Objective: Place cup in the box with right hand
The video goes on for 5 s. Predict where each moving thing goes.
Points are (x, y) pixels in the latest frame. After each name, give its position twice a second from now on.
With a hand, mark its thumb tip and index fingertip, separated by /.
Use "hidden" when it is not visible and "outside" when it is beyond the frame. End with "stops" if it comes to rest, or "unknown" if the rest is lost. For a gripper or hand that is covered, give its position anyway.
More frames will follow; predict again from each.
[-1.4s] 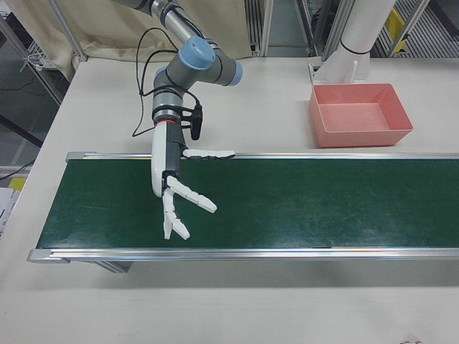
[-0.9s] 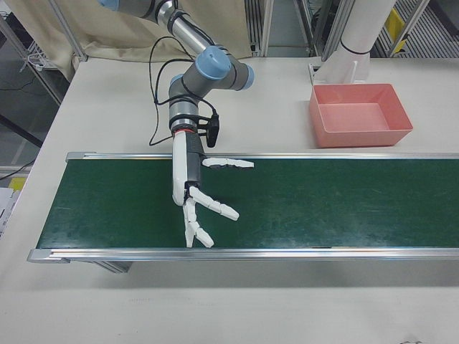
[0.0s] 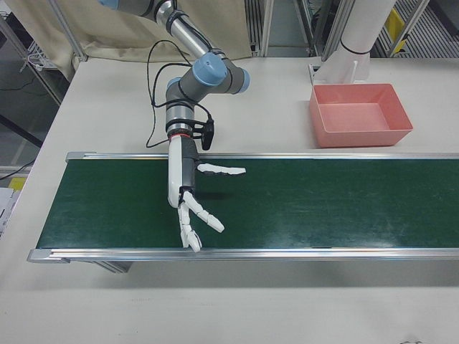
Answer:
blue plastic cup: hidden hidden (458, 203) (444, 196) (413, 194) (376, 194) (339, 194) (300, 193) (261, 192) (249, 176) (251, 154)
five-fingered robot hand: (245, 171)/(222, 229) (250, 169)/(231, 227) (254, 172)/(235, 226) (260, 171)/(245, 223) (263, 168)/(250, 222) (265, 166)/(254, 221) (267, 164)/(257, 221) (269, 166)/(259, 221) (271, 167)/(260, 221) (269, 160)/(260, 204) (270, 147)/(265, 180)

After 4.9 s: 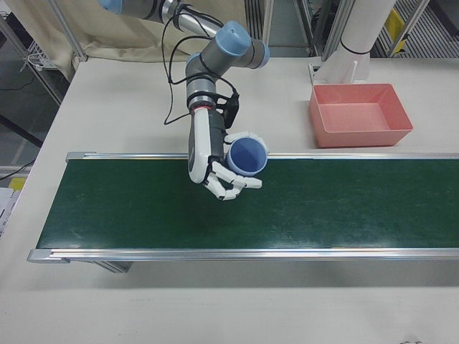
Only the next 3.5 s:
blue plastic cup: (246, 157) (284, 130) (323, 104) (361, 77) (364, 85) (348, 107) (340, 118) (340, 118)
five-fingered robot hand: (267, 150)/(260, 184) (298, 121)/(301, 152) (329, 92)/(341, 120) (360, 63)/(381, 89) (364, 70)/(389, 98) (369, 53)/(395, 88) (366, 40)/(389, 79) (360, 38)/(381, 76)

